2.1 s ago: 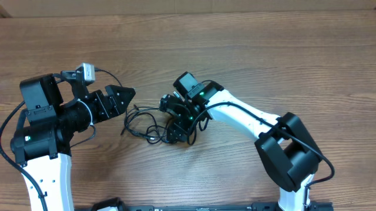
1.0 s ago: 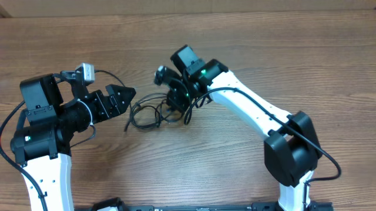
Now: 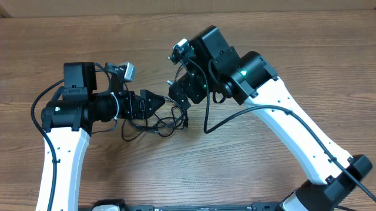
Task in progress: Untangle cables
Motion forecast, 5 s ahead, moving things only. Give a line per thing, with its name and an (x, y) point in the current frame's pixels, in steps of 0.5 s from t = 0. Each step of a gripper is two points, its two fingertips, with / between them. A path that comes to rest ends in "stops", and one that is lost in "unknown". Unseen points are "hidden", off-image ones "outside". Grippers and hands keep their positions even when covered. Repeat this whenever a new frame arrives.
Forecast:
short black cable: (154, 118) (154, 118) (154, 118) (154, 120) (152, 120) (166, 91) (176, 85) (180, 89) (178, 100) (191, 126) (199, 121)
black cable with silver plug: (161, 117) (161, 117) (161, 117) (161, 118) (159, 120) (170, 88) (180, 84) (185, 90) (184, 103) (197, 133) (205, 130)
thin black cable with small plugs: (141, 107) (141, 107) (141, 107) (141, 108) (140, 109) (150, 87) (171, 95) (179, 102) (176, 107) (194, 106) (201, 100)
robot's left gripper: (143, 100)/(163, 100) (127, 100)/(151, 96) (91, 107)/(110, 92) (93, 107)/(111, 93) (94, 108)/(111, 93) (105, 108)/(122, 98) (151, 100)/(169, 109) (166, 94)/(181, 106) (164, 91)/(179, 104) stops
robot's right gripper: (173, 95)/(197, 74) (168, 102)/(190, 85) (168, 106)/(187, 96) (179, 121)/(184, 118) (178, 116)/(178, 116) (173, 66)/(173, 66) (177, 52)/(177, 52) (184, 69)/(184, 69) (181, 88)/(181, 88) (185, 95)/(185, 95) (197, 90)/(230, 75)

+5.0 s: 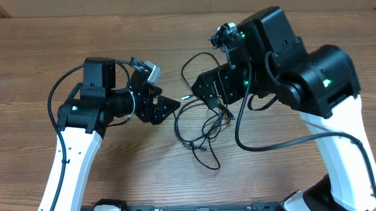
short black cable: (199, 121) (199, 121) (199, 121) (198, 121) (197, 117) (196, 114) (197, 114) (197, 114) (197, 114) (191, 115) (185, 100)
black cable with silver plug: (205, 130) (205, 130) (205, 130) (205, 130) (205, 128) (206, 125) (207, 125) (207, 125) (207, 125) (201, 127) (199, 111)
thin black cable with small plugs: (201, 100) (201, 100) (201, 100) (200, 99) (197, 97) (194, 96) (194, 94) (194, 94) (194, 94) (189, 95) (181, 89)
robot's left gripper: (162, 92)/(179, 104) (157, 98)/(176, 106) (152, 97)/(173, 104) stops
robot's right gripper: (197, 90)/(230, 75) (205, 85)/(237, 84) (220, 99)/(244, 104) (218, 122)/(242, 117) (219, 124)/(219, 124) (203, 84)/(203, 84) (203, 84)/(224, 75) (206, 102)/(228, 95) (207, 107)/(223, 105) (210, 114)/(210, 114) (198, 80)/(198, 80)

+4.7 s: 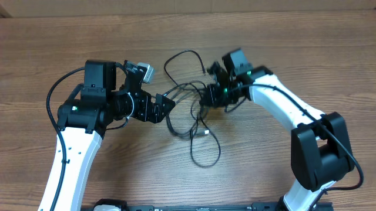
short black cable: (186, 110) (185, 93) (184, 80) (182, 79) (188, 91) (194, 100) (197, 105) (193, 105) (192, 106) (188, 105) (184, 101)
black cable with silver plug: (197, 122) (200, 103) (200, 91) (199, 90) (204, 102) (209, 108) (211, 111) (208, 113) (206, 113) (202, 104) (196, 96)
thin black cable with small plugs: (185, 93) (179, 86) (177, 78) (176, 78) (181, 91) (186, 103) (189, 110) (187, 108) (185, 110) (179, 112) (174, 111)
robot's left gripper: (151, 97)/(174, 104) (151, 97)/(174, 104) (160, 102)/(179, 105) (175, 101)/(175, 101) (160, 99)/(173, 100) (158, 95)/(172, 95) (165, 91)/(178, 92) (173, 87)/(185, 90) (177, 92)/(178, 92) (172, 95)/(172, 95) (166, 95)/(166, 95)
robot's right gripper: (202, 101)/(202, 101) (199, 75)/(199, 75) (194, 60)/(194, 60) (184, 67)/(184, 67) (192, 73)/(192, 73) (193, 74)/(193, 74) (195, 72)/(196, 72) (182, 74)/(182, 74) (180, 76)/(180, 76) (222, 64)/(222, 64) (262, 53)/(273, 55)

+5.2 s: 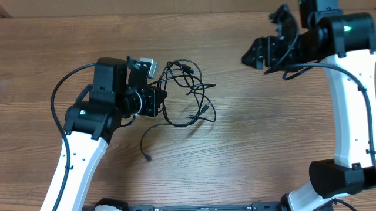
short black cable: (182, 100) (184, 98) (184, 98) (183, 102) (182, 98) (179, 100) (151, 110) (157, 120) (173, 128) stops
black cable with silver plug: (193, 94) (196, 91) (195, 93) (195, 96) (201, 88) (210, 91) (167, 113) (157, 126) (180, 136) stops
thin black cable with small plugs: (173, 110) (175, 106) (173, 106) (173, 110) (183, 107) (188, 111) (149, 121) (156, 137) (183, 149) stops
robot's left gripper: (165, 94)/(165, 94) (167, 91)/(167, 91) (167, 91)/(167, 91) (167, 92)/(167, 92) (161, 96)/(162, 96) (152, 97)/(153, 97) (134, 99)/(135, 99) (144, 93)/(147, 94) (140, 89)/(148, 92) stops
robot's right gripper: (243, 63)/(264, 65) (202, 82)/(221, 78) (191, 95)/(205, 88) (204, 99)/(204, 99) (234, 70)/(234, 70) (286, 58)/(286, 58) (355, 68)/(355, 68) (286, 56)/(299, 64) (220, 90)/(240, 88) (205, 123)/(221, 117) (192, 118)/(210, 109)

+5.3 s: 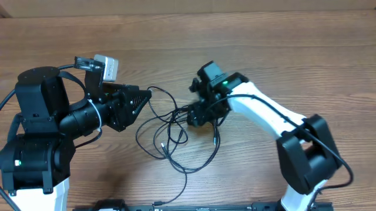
short black cable: (173, 128) (167, 130) (167, 130) (167, 130) (166, 130) (169, 123) (170, 106) (165, 93) (163, 97) (159, 105) (151, 112)
black cable with silver plug: (180, 136) (174, 139) (175, 139) (175, 139) (174, 139) (175, 130) (181, 110) (183, 98) (177, 99) (173, 111) (173, 127)
thin black cable with small plugs: (183, 149) (179, 152) (179, 152) (179, 152) (178, 152) (178, 144) (181, 124) (181, 106) (176, 107) (170, 115) (164, 123)
robot's left gripper: (140, 89)/(150, 93) (140, 90)/(150, 93) (141, 89)/(151, 92) (142, 87)/(151, 89) (143, 87)/(152, 89) (144, 88)/(153, 90) (144, 89)/(153, 91) (140, 95)/(151, 97) (144, 94)/(155, 97) (154, 96)/(154, 96) (145, 103)/(146, 103)
robot's right gripper: (189, 124)/(205, 119) (173, 142)/(191, 130) (179, 126)/(198, 118) (168, 128)/(185, 120) (165, 140)/(170, 136) (168, 122)/(168, 122) (173, 78)/(173, 78) (172, 53)/(172, 53) (165, 60)/(165, 60) (176, 61)/(176, 61) (285, 14)/(285, 14)

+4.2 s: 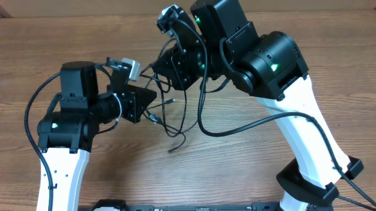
short black cable: (163, 101) (156, 108) (148, 115) (145, 113) (142, 104) (139, 90) (137, 87) (137, 86) (139, 90) (140, 81) (129, 91)
black cable with silver plug: (173, 102) (173, 118) (173, 133) (175, 136) (181, 136) (181, 137) (180, 137) (180, 138) (182, 140) (224, 117) (264, 101)
thin black cable with small plugs: (173, 110) (168, 118) (162, 126) (160, 125) (155, 115) (152, 114) (151, 113) (150, 112) (149, 110) (187, 92) (240, 72)
robot's left gripper: (155, 94)/(156, 94) (152, 98)/(152, 98) (145, 102)/(145, 102) (148, 87)/(148, 87) (135, 68)/(135, 68) (121, 44)/(121, 44) (125, 38)/(125, 38) (125, 38)/(125, 38) (119, 45)/(120, 45) (106, 44)/(106, 44) (71, 53)/(71, 52)
robot's right gripper: (157, 68)/(157, 68) (210, 38)/(210, 38) (290, 22)/(292, 22) (240, 49)/(264, 45) (211, 100)/(220, 87) (193, 121)/(196, 103) (185, 117)/(188, 98) (173, 134)/(174, 119) (183, 123)/(183, 123) (243, 85)/(243, 85) (302, 83)/(302, 83)

